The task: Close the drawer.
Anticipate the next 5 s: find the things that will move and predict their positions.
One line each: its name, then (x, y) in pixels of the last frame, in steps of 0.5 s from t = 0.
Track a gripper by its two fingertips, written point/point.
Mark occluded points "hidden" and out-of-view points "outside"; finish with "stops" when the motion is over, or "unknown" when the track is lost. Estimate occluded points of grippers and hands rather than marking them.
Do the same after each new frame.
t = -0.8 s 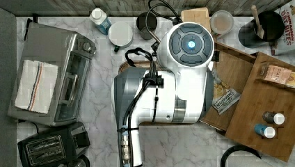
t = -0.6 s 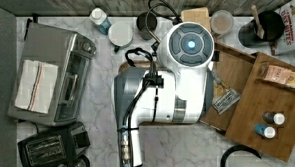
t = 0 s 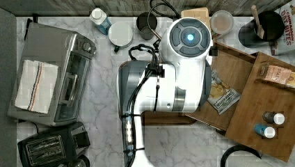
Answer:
wooden drawer with black handle: (220, 86) (220, 86) (220, 86) (220, 86) (220, 86) (225, 88) (233, 91) (247, 97) (256, 101) (261, 103) (262, 103)
small bag of potato chips: (218, 92) (218, 92) (218, 92) (218, 92) (218, 92) (223, 94) (230, 97) hidden hidden hidden hidden
gripper: (170, 63)/(166, 59) (175, 57)/(172, 54) (174, 61)/(171, 60) (174, 61)/(171, 60) (178, 64)/(175, 62) (187, 71)/(184, 70) (193, 74)/(190, 73) (208, 81)/(205, 80) (225, 87)/(221, 85) stops

